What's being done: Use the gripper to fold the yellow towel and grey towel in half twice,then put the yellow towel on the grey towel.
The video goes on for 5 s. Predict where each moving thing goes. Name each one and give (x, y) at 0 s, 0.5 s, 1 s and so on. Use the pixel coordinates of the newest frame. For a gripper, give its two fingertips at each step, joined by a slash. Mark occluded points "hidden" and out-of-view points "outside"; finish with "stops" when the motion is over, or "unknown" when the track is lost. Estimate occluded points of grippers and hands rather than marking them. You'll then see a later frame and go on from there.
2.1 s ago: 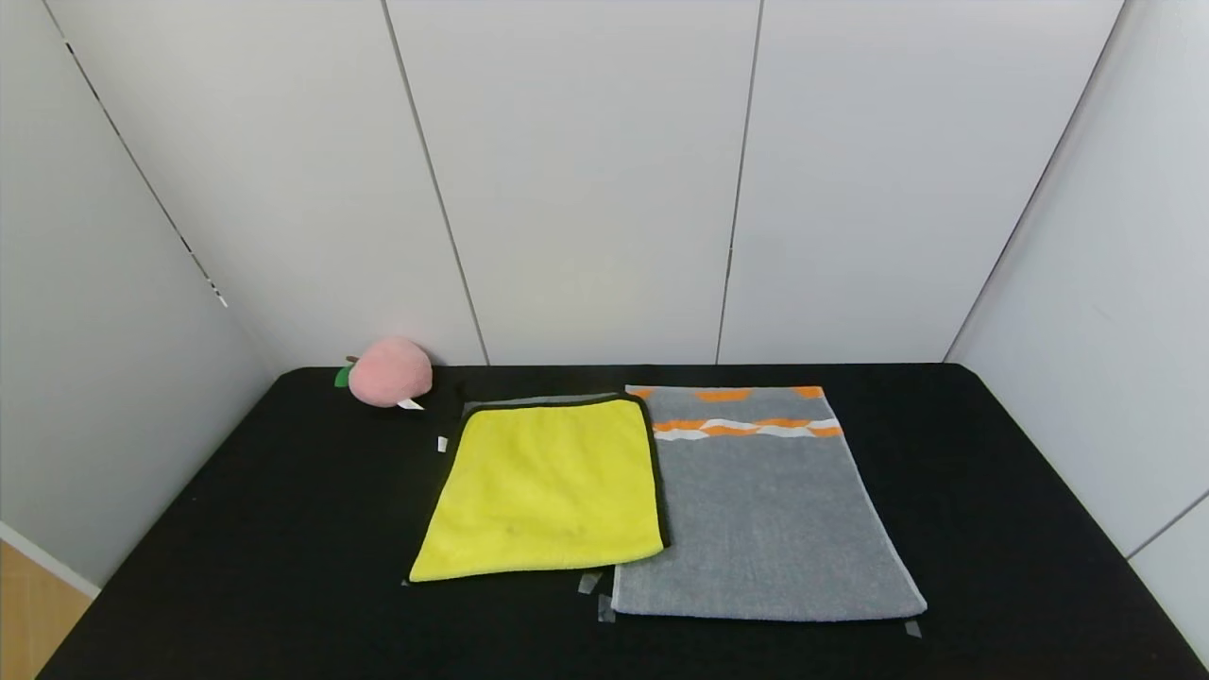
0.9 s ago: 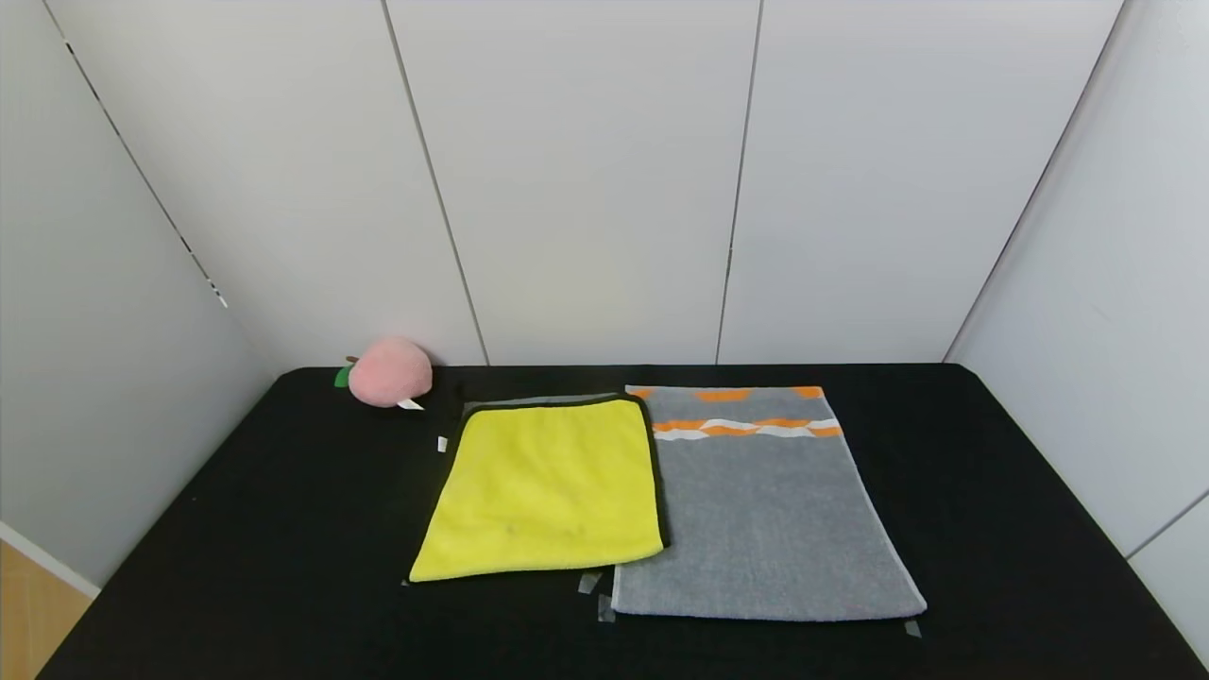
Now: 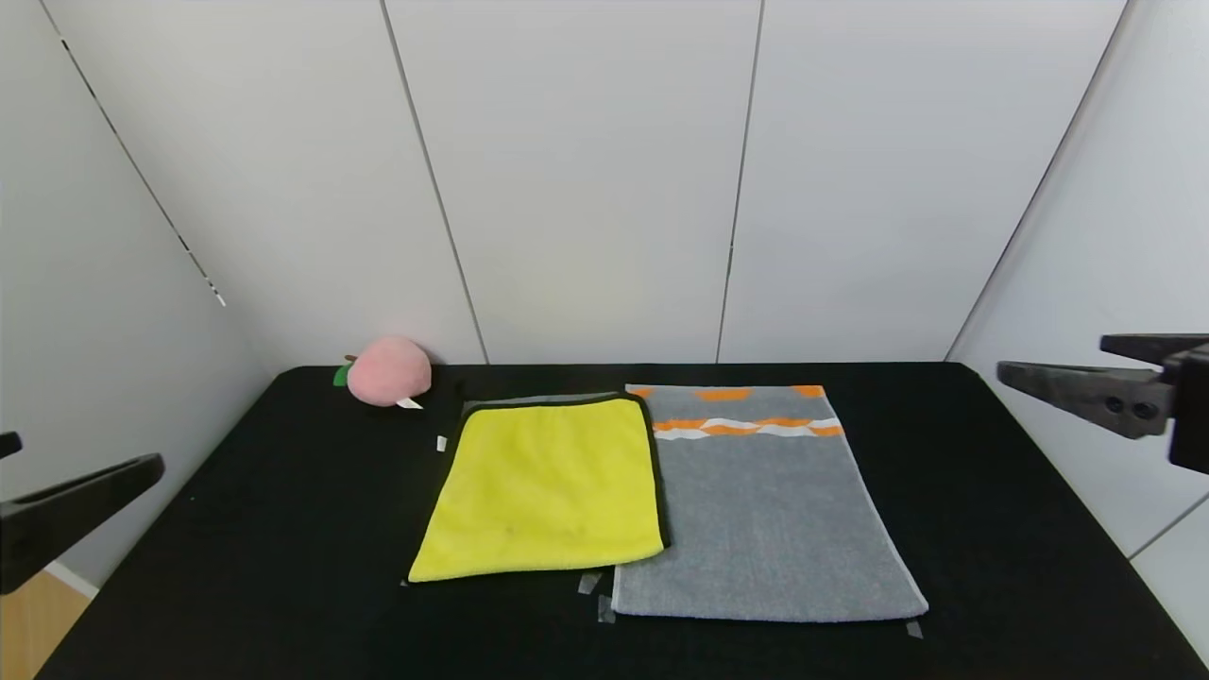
robot's left gripper: (22, 442)/(162, 453) (201, 452)/(312, 454) (321, 476)/(405, 468) (373, 508)/(444, 499) (382, 537)/(452, 527) (387, 557)/(456, 548) (399, 562)/(467, 554) (408, 564)/(475, 558) (429, 568)/(457, 566) (441, 560)/(445, 560) (441, 562)/(445, 561)
robot's right gripper: (992, 368)/(1086, 345) (776, 389)/(862, 374) (672, 440)/(749, 431) (634, 470)/(703, 466) (630, 476)/(697, 473) (629, 473)/(695, 470) (628, 473)/(695, 470) (629, 475)/(695, 472) (629, 477)/(695, 475) (624, 483)/(690, 480) (611, 503)/(678, 499)

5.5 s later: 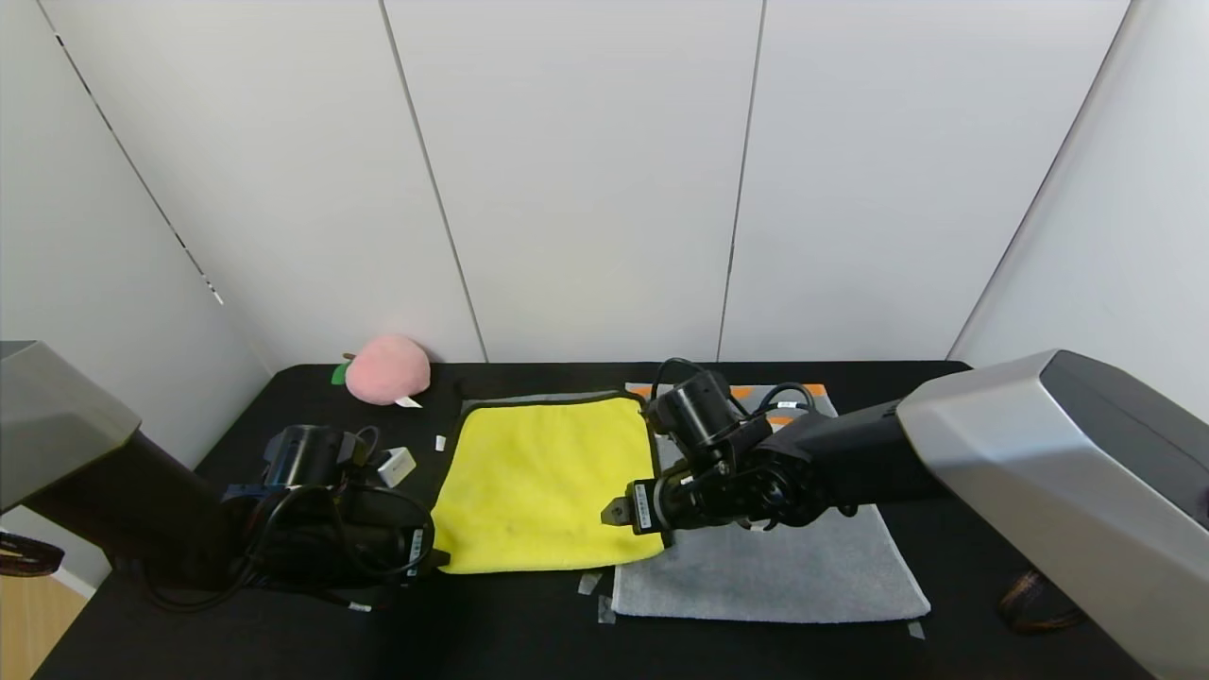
yellow towel: (548, 487) (548, 487) (548, 487) (547, 487) (544, 484) (539, 481) (532, 496) (527, 513) (533, 503) (538, 494) (540, 487)
robot's left gripper: (440, 560)/(444, 560) (438, 559)/(442, 559) (438, 559)/(442, 558) (438, 559)/(442, 559) (432, 558)/(436, 558) (419, 547)/(423, 547) (403, 563)/(407, 563) (385, 574)/(389, 574) (392, 547)/(396, 547) (415, 512)/(420, 512) (434, 478)/(439, 478)
robot's right gripper: (609, 517)/(679, 509) (600, 535)/(672, 526) (619, 539)/(652, 535) (633, 540)/(638, 540) (629, 533)/(634, 533) (631, 521)/(636, 520) (635, 535)/(641, 534) (640, 557)/(647, 556) (635, 531)/(641, 530) (629, 495)/(634, 495) (625, 466)/(630, 466)

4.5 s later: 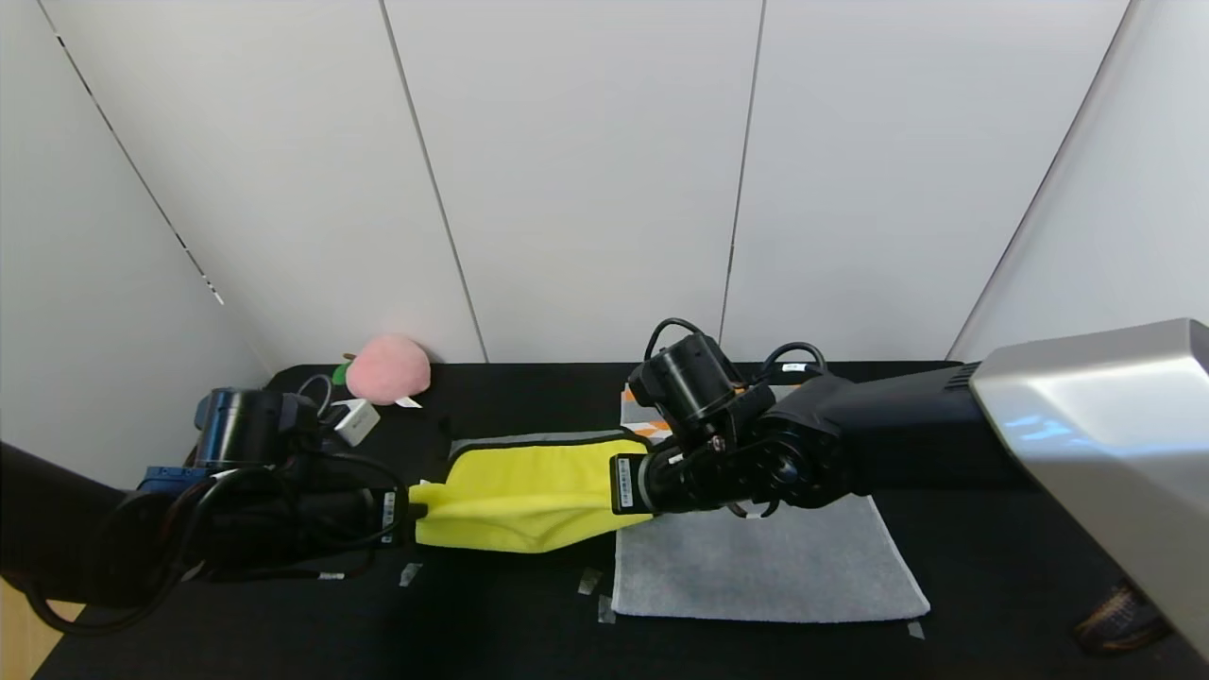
robot's left gripper: (417, 510)/(421, 510) (435, 475)/(439, 475) (444, 457)/(448, 457) (447, 454)/(451, 454) (425, 445)/(460, 443) (401, 424)/(459, 421) (389, 410)/(456, 406) stops
robot's right gripper: (628, 493)/(633, 493) (625, 464)/(630, 464) (628, 467)/(633, 466) (624, 453)/(629, 453) (607, 438)/(644, 439) (605, 427)/(660, 427) (619, 444)/(681, 444) (607, 472)/(673, 472) (601, 480)/(668, 479) (592, 486)/(659, 486) (612, 488)/(639, 487)

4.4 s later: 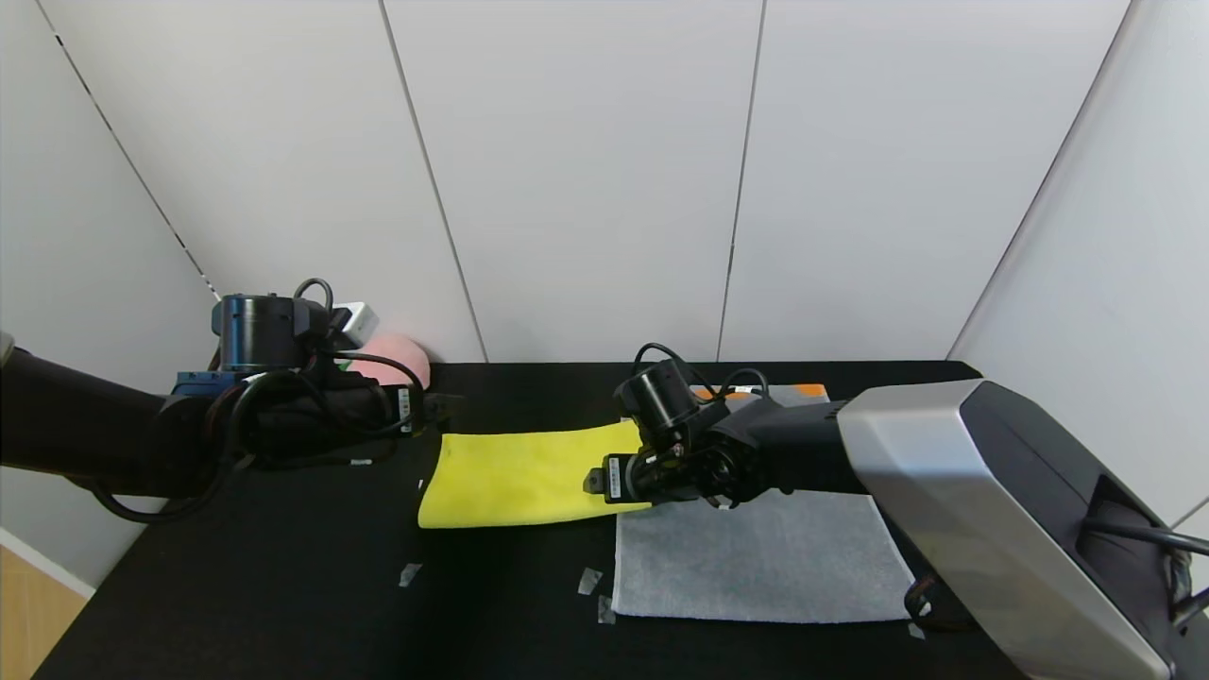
yellow towel: (540, 476) (547, 472) (553, 468) (561, 464) (571, 463) (557, 465) (544, 469) (537, 473) stops
robot's right gripper: (592, 485)/(660, 485) (608, 488)/(643, 487) (625, 479)/(630, 479) (649, 451)/(655, 451) (656, 435)/(661, 436) (601, 444)/(606, 443) (560, 462)/(565, 460) (529, 479)/(534, 477) (524, 494)/(536, 489) (469, 497)/(516, 473) (464, 493)/(525, 463)

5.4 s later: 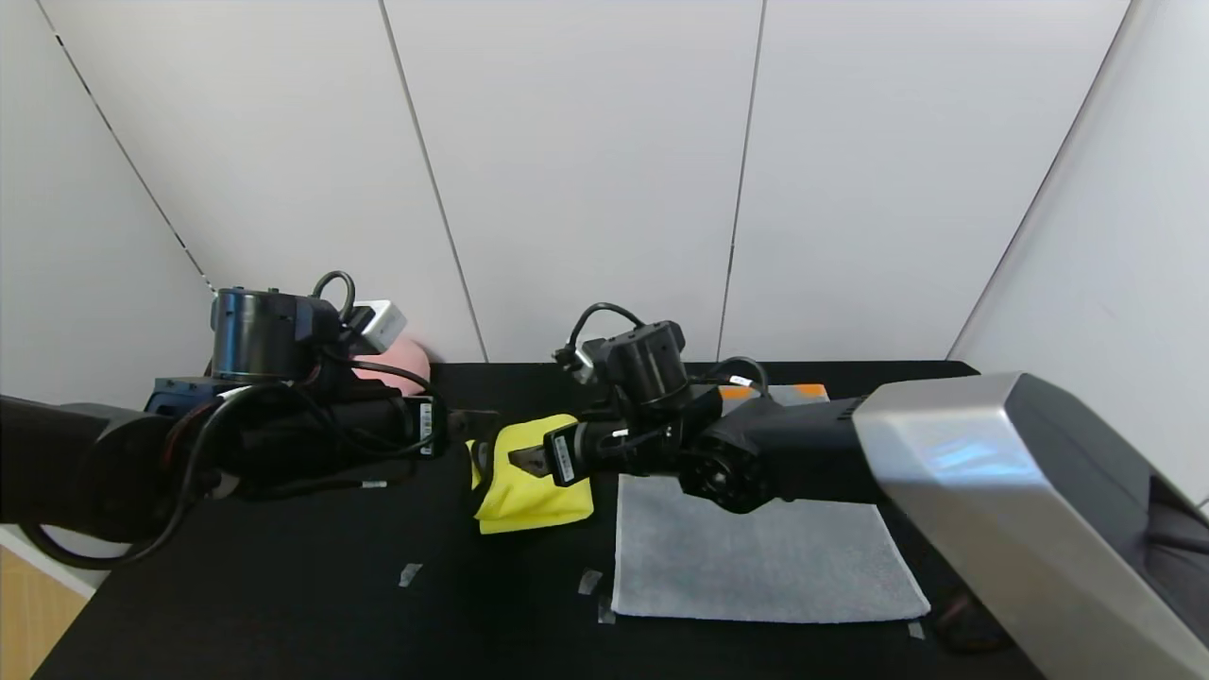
robot's left gripper: (413, 414)/(491, 417) (461, 465)/(551, 472) (538, 516)/(635, 541) (584, 542)/(674, 570) (596, 554)/(678, 579) (584, 563)/(662, 585) (598, 571)/(676, 594) (608, 583)/(682, 607) (637, 602)/(651, 607) stops
robot's right gripper: (520, 454)/(583, 430) (673, 438)/(735, 422) (815, 467)/(881, 462) (865, 497)/(934, 494) (873, 512)/(943, 510) (870, 531)/(940, 530) (872, 548)/(943, 547) (873, 552)/(943, 550) (873, 554)/(944, 553) (872, 558)/(943, 557) (864, 574)/(935, 575)

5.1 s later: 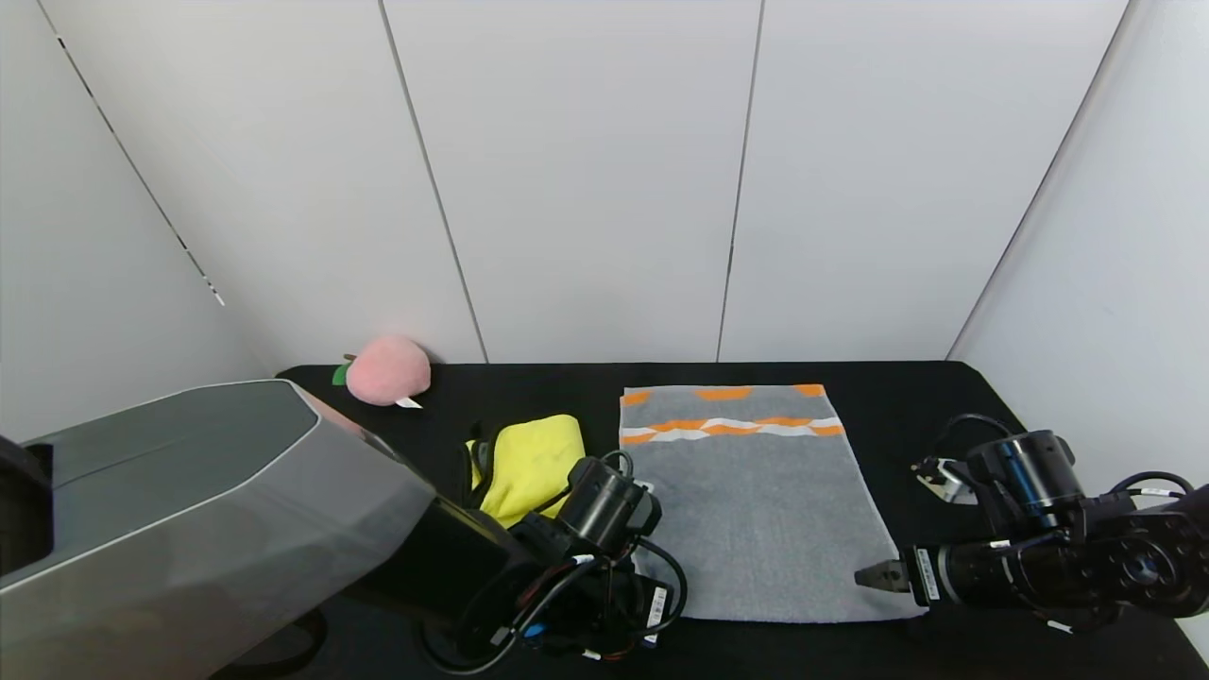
grey towel with orange stripes: (754, 508) (754, 508) (754, 508) (754, 512) (755, 523) (756, 538) (755, 549) (753, 546) (745, 522) (741, 498) (741, 489)
robot's left gripper: (642, 597)/(647, 599) (643, 593)/(648, 594) (641, 594)/(646, 595) (634, 598)/(639, 600) (613, 615)/(619, 617) (615, 641)/(621, 643) (606, 651)/(612, 654) (607, 634)/(613, 637) (613, 567)/(619, 569) (620, 505)/(625, 507) (624, 454)/(629, 455)
robot's right gripper: (863, 578)/(934, 580) (858, 592)/(923, 594) (881, 599)/(893, 599) (886, 595)/(891, 595) (901, 601)/(906, 601) (919, 622)/(924, 622) (933, 630)/(939, 629) (933, 611)/(938, 611) (910, 549)/(915, 549) (878, 488)/(883, 488) (862, 438)/(866, 438)

